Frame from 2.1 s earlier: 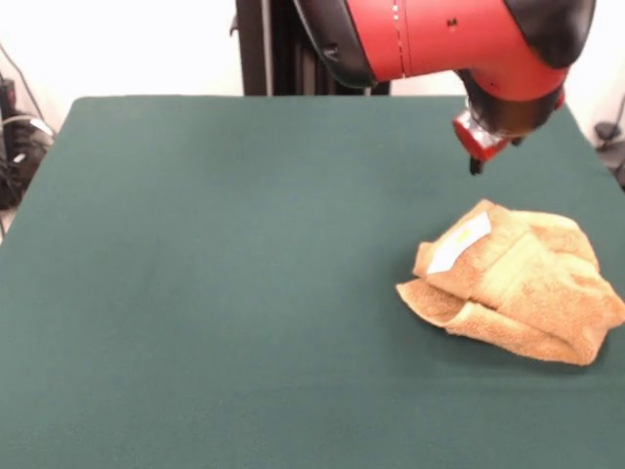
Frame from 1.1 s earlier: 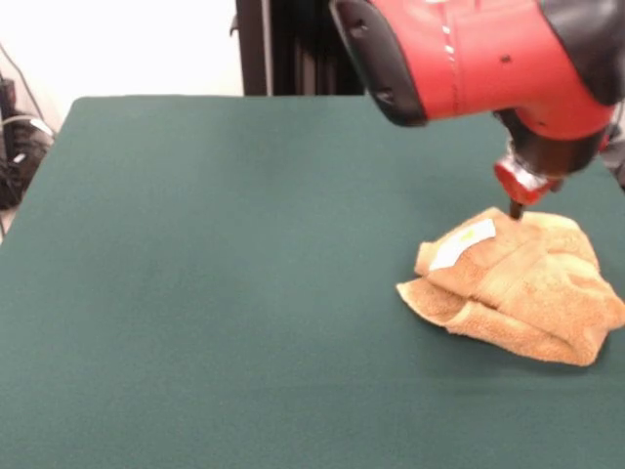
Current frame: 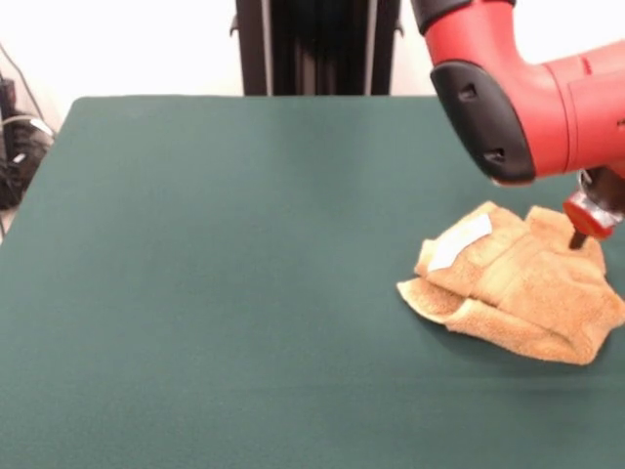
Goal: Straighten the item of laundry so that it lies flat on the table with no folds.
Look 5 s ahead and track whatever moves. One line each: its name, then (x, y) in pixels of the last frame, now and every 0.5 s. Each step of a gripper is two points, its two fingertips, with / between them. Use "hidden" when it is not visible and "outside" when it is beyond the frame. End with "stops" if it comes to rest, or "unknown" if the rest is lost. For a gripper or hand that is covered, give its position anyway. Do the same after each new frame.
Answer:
gripper: (617, 218)/(590, 242) (598, 209)/(570, 233) (581, 212)/(552, 236) (582, 224)/(551, 248) (581, 223)/(550, 248) (562, 220)/(530, 244) (535, 213)/(502, 236) (531, 182)/(500, 204) (530, 170)/(500, 191) (527, 180)/(497, 200) (518, 184)/(489, 204)

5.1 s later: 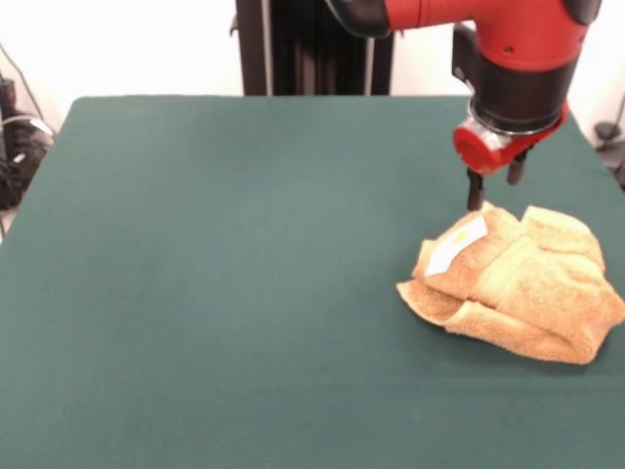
gripper: (517, 184)/(489, 204) (516, 185)/(489, 204) (539, 191)/(513, 210) (562, 193)/(538, 212) (557, 196)/(533, 215) (547, 197)/(523, 216) (533, 212)/(508, 230) (534, 231)/(509, 248) (520, 239)/(512, 244) (521, 237)/(521, 237) (521, 234)/(521, 234)

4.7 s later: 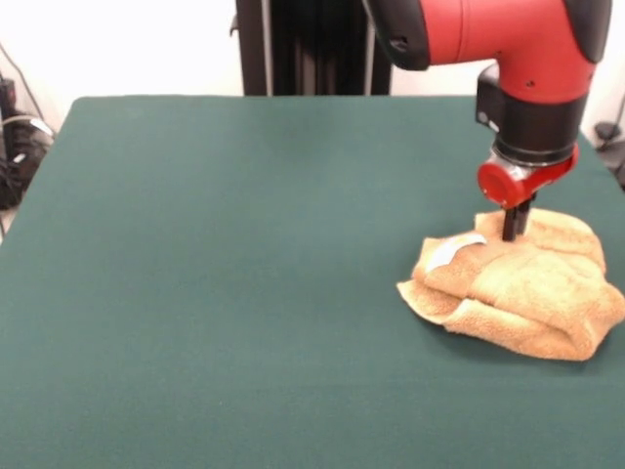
gripper: (522, 237)/(522, 237) (524, 222)/(524, 222) (521, 187)/(521, 187) (514, 180)/(514, 180) (527, 175)/(502, 190) (542, 190)/(515, 207) (556, 221)/(528, 238) (553, 251)/(525, 269) (555, 252)/(527, 271) (544, 266)/(544, 267) (546, 264)/(546, 264)

